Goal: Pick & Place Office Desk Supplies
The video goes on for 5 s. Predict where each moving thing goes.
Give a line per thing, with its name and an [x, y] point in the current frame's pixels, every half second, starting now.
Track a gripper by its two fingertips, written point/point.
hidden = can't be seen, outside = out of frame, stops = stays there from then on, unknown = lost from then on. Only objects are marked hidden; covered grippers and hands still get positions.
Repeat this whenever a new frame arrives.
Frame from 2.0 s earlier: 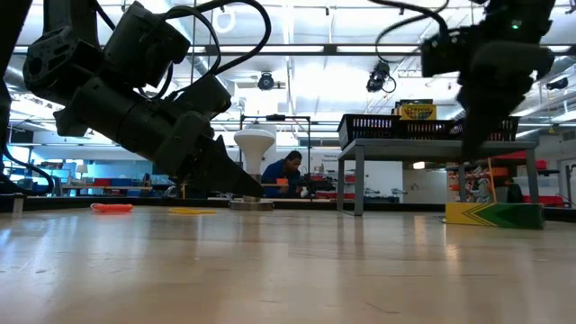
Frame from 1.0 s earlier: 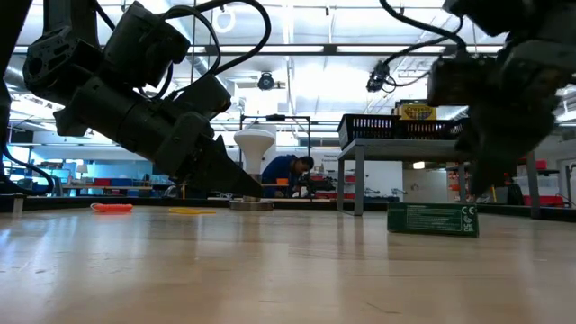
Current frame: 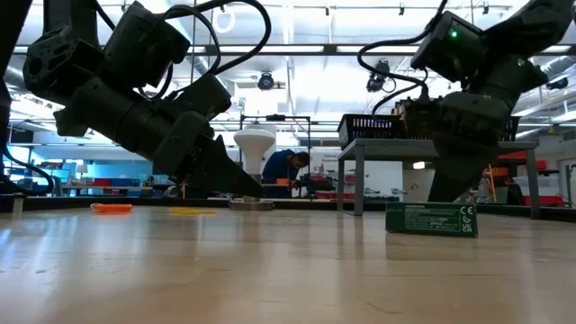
yellow and green crayon box: [431, 219] [443, 221] [428, 181] [424, 172] [421, 179] [420, 180] [417, 180] [417, 179] [418, 174] [418, 169] [421, 112]
robot's left gripper: [261, 192]/[262, 192] [261, 192]/[262, 192] [261, 192]/[262, 192] [262, 190]/[263, 190] [272, 201]/[273, 201] [289, 216]/[292, 217] [289, 216]/[292, 217] [290, 217]/[292, 218] [289, 217]/[292, 218] [289, 218]/[291, 220] [284, 218]/[286, 220]
robot's right gripper: [434, 205]/[435, 212] [432, 205]/[432, 205] [422, 146]/[422, 146] [420, 133]/[420, 133] [420, 130]/[420, 130] [427, 137]/[424, 131] [419, 114]/[410, 95] [397, 101]/[385, 108] [417, 138]/[400, 141] [410, 144]/[404, 145] [427, 74]/[421, 78]

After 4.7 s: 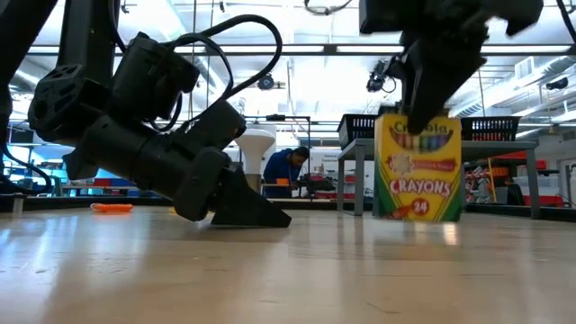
yellow and green crayon box: [419, 167] [421, 75] [427, 75] [426, 87] [422, 100] [420, 114] [419, 120] stops
robot's left gripper: [285, 220]/[288, 221] [287, 212]/[289, 213] [290, 205]/[293, 206] [291, 202]/[294, 203] [291, 202]/[294, 203] [292, 203]/[294, 204] [304, 192]/[307, 192] [254, 148]/[254, 148] [144, 195]/[147, 197] [126, 198]/[134, 203] [112, 205]/[117, 209]
robot's right gripper: [412, 135]/[407, 136] [417, 39]/[414, 40] [425, 63]/[423, 62] [422, 69]/[420, 68] [418, 91]/[415, 89] [421, 90]/[417, 83] [401, 71]/[401, 70] [391, 68]/[391, 68] [397, 75]/[397, 75] stops

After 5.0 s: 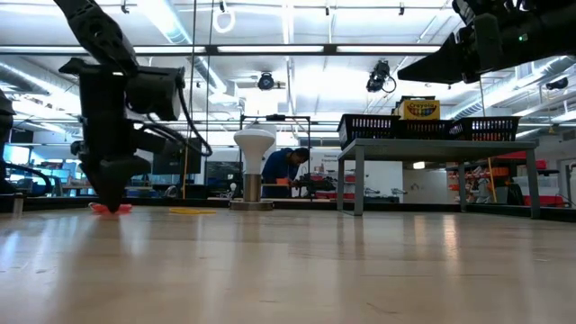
orange coiled ring: [111, 208] [124, 204] [237, 166] [291, 144] [303, 141] [311, 130] [347, 78] [369, 83] [364, 111] hidden hidden
robot's left gripper: [112, 205]/[117, 209] [118, 208]/[118, 209] [235, 149]/[235, 149] [278, 145]/[278, 144] [295, 136]/[295, 135] [294, 126]/[293, 122] [264, 102]/[262, 94] [248, 133]/[248, 132] [247, 135]/[247, 133] [243, 141]/[244, 140] [231, 155]/[232, 155]
robot's right gripper: [398, 74]/[398, 74] [398, 75]/[398, 76] [393, 100]/[390, 100] [345, 138]/[342, 124] [316, 136]/[314, 123] [318, 136]/[317, 133] [350, 79]/[350, 78] [374, 76]/[374, 75] [361, 109]/[362, 107] [369, 112]/[375, 101] [376, 63]/[380, 65]

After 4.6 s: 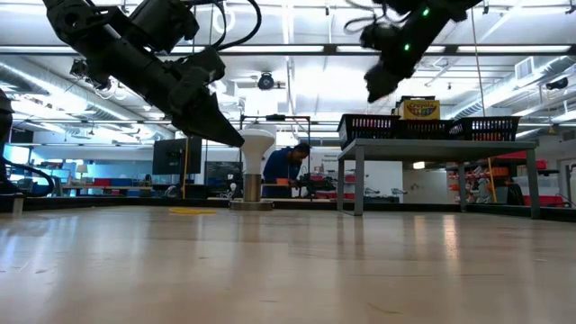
yellow rubber band: [192, 212] [192, 212] [192, 212] [192, 212] [211, 183] [269, 171] [323, 166] [352, 155] [356, 154] hidden hidden
robot's left gripper: [242, 142]/[243, 141] [222, 164]/[223, 164] [174, 195]/[183, 197] [170, 213]/[176, 215] [215, 174]/[215, 174] [278, 129]/[278, 129] [326, 144]/[327, 144] [354, 126]/[354, 126] [354, 126]/[355, 125] [349, 116]/[353, 113] [339, 111]/[341, 110]
robot's right gripper: [369, 104]/[377, 95] [381, 60]/[382, 61] [408, 62]/[407, 62] [417, 58]/[417, 58] [418, 62]/[418, 63] [434, 109]/[433, 110] [419, 121]/[412, 125] [381, 123]/[379, 130] [361, 129]/[361, 129] [362, 132]/[362, 132] [374, 91]/[374, 91]

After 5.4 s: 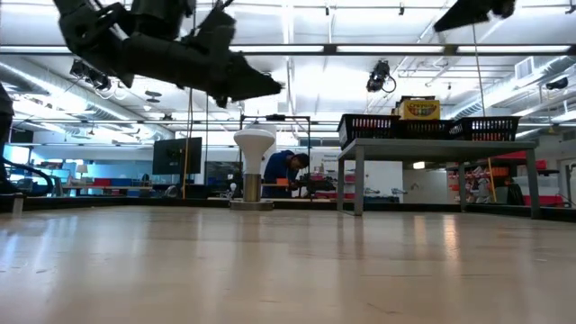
robot's left gripper: [286, 89]/[286, 88] [242, 78]/[243, 77] [215, 80]/[215, 80] [205, 67]/[205, 66] [201, 71]/[201, 71] [193, 89]/[193, 89] [185, 94]/[185, 94] [176, 90]/[176, 90] [163, 89]/[163, 89] [163, 95]/[163, 94] [163, 95]/[163, 94]
robot's right gripper: [430, 32]/[430, 32] [460, 44]/[460, 44] [465, 82]/[465, 82] [468, 108]/[477, 103] [461, 100]/[474, 101] [435, 59]/[435, 59] [429, 71]/[429, 71] [445, 69]/[445, 69] [439, 96]/[439, 96] [442, 111]/[442, 112] [442, 111]/[442, 112]

